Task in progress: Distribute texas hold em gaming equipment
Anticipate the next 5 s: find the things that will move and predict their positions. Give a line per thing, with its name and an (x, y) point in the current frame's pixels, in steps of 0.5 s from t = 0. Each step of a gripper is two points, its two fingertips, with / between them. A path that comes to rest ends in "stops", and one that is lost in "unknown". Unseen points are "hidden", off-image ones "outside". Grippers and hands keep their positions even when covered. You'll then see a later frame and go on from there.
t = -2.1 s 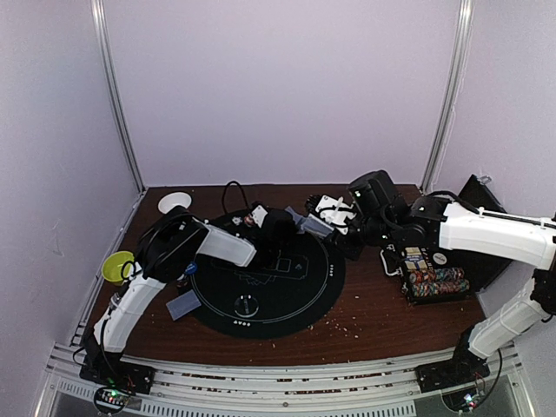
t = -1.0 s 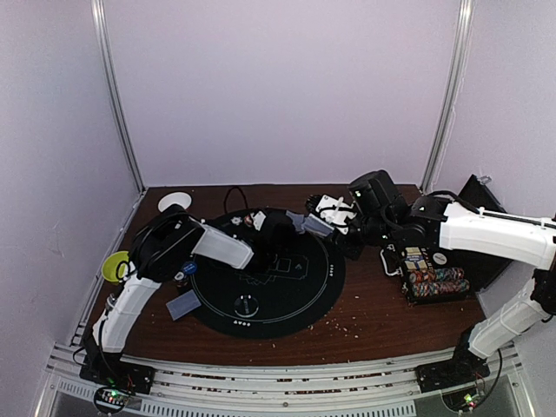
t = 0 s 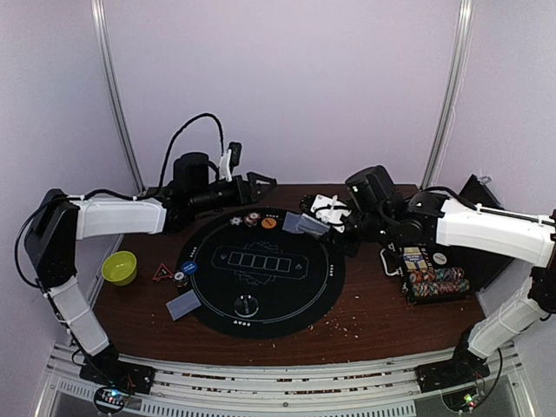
deck of blue-backed cards: (313, 227) (291, 234) (284, 237) (284, 237) (284, 237) (284, 236) (284, 236) (284, 235) (284, 234) (285, 231) (286, 229)
blue-backed playing card: hidden (291, 232) (284, 235) (283, 235) (282, 235) (278, 235) (277, 234) (277, 232) (269, 229) (248, 221) (215, 252)
left gripper: (276, 181)/(275, 187) (283, 221)/(280, 230) (281, 219)/(278, 229) (283, 225)/(280, 232) (281, 227)/(279, 232) (275, 226)/(273, 230) (273, 226)/(272, 229) (270, 224)/(269, 227) (261, 222)/(260, 225) (236, 216)/(236, 219) (202, 249)/(202, 252)
right gripper: (305, 215)/(308, 230) (284, 222)/(288, 237) (278, 226)/(282, 241) (278, 226)/(281, 241) (278, 226)/(281, 241) (278, 225)/(281, 240) (278, 225)/(281, 240) (278, 224)/(281, 239) (278, 223)/(282, 237) stops

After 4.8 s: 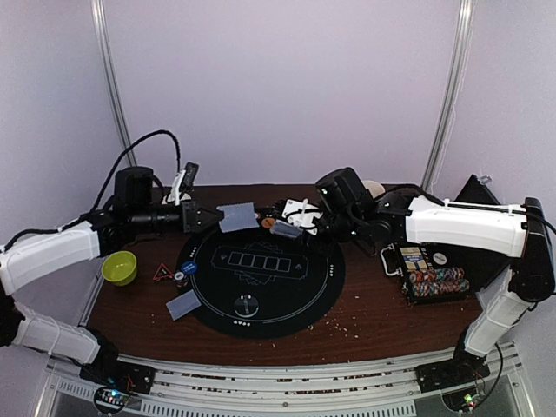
blue-backed playing card: (237, 217) (192, 287) (187, 296) (184, 302) (186, 302) (188, 301) (182, 301) (178, 301) (177, 295) (178, 294) (179, 300)
left gripper: (223, 214)/(223, 216) (181, 286)/(181, 289) (178, 295)/(178, 297) (174, 301)/(174, 304) (176, 303)/(176, 306) (178, 301)/(178, 303) (172, 301)/(172, 304) (168, 301)/(168, 304) (168, 297)/(168, 299) (167, 297)/(166, 300) (166, 302)/(164, 307)

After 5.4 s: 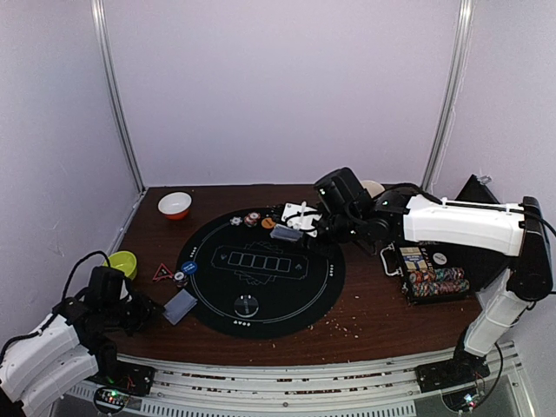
red face card: hidden hidden (282, 229) (280, 231) (278, 232) (272, 230) (271, 229) (271, 230) (272, 231) (265, 222) (235, 212)
left gripper: (165, 307)/(162, 313) (200, 249)/(197, 257) (244, 214)/(241, 223) (262, 219)/(260, 226) (277, 222)/(275, 228) (269, 219)/(269, 222) (267, 216)/(266, 219) (266, 219)/(265, 222) (266, 221)/(264, 226) (257, 213)/(256, 217) (226, 207)/(226, 210)

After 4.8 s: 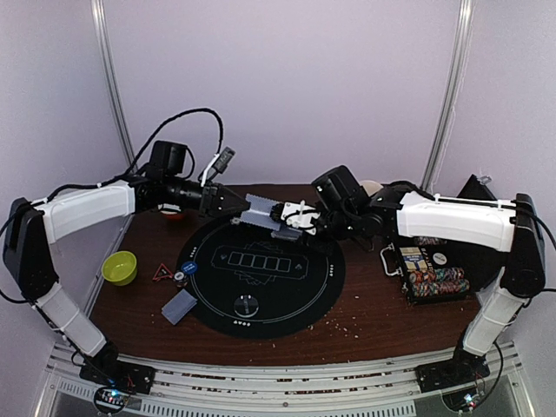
deck of blue-backed cards: (287, 232) (292, 230) (293, 229) (293, 227) stops
red face card: (260, 212) (210, 213) (214, 227) (219, 241) (222, 251) (220, 252) stops
left gripper: (250, 204)/(249, 208) (201, 209)/(201, 213) (207, 225)/(207, 229) (214, 241)/(214, 244) (218, 251)/(218, 255) (216, 252)/(216, 256) (215, 253)/(215, 256) (215, 253)/(215, 257) (215, 252)/(215, 258) (216, 249)/(216, 258) (237, 226)/(235, 237)
right gripper: (279, 221)/(283, 235) (285, 219)/(288, 234) (286, 217)/(289, 232) (286, 216)/(290, 230) stops

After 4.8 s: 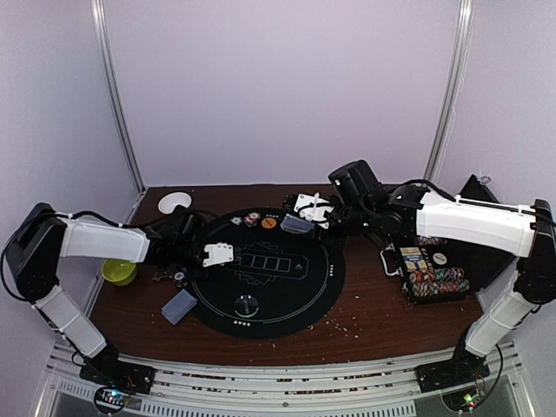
black number card: hidden (296, 222) (291, 225) (286, 226) (284, 226) (280, 225) (277, 222) (251, 221) (222, 224) (243, 233) (242, 244)
left gripper: (217, 245)/(218, 257) (265, 200)/(258, 210) (282, 207)/(277, 215) (286, 214)/(283, 221) (282, 219)/(280, 223) (277, 218)/(276, 221) (270, 212)/(269, 215) (244, 214)/(243, 217) (216, 223)/(216, 226) (237, 235)/(238, 239) (237, 246)/(238, 250)

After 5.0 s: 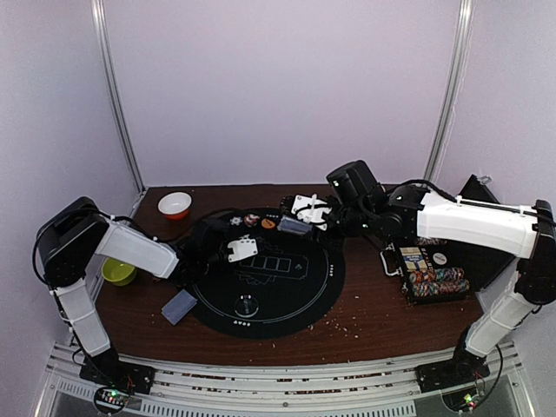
black number card: (242, 244) (241, 254) stops
left gripper: (237, 246)/(238, 249) (237, 255)/(238, 259) (239, 255)/(240, 259) (239, 253)/(240, 260) (237, 251)/(239, 260) (245, 229)/(242, 244) (274, 208)/(267, 218) (294, 211)/(291, 218) (295, 213)/(293, 219) (289, 210)/(287, 214) (283, 207)/(282, 210)

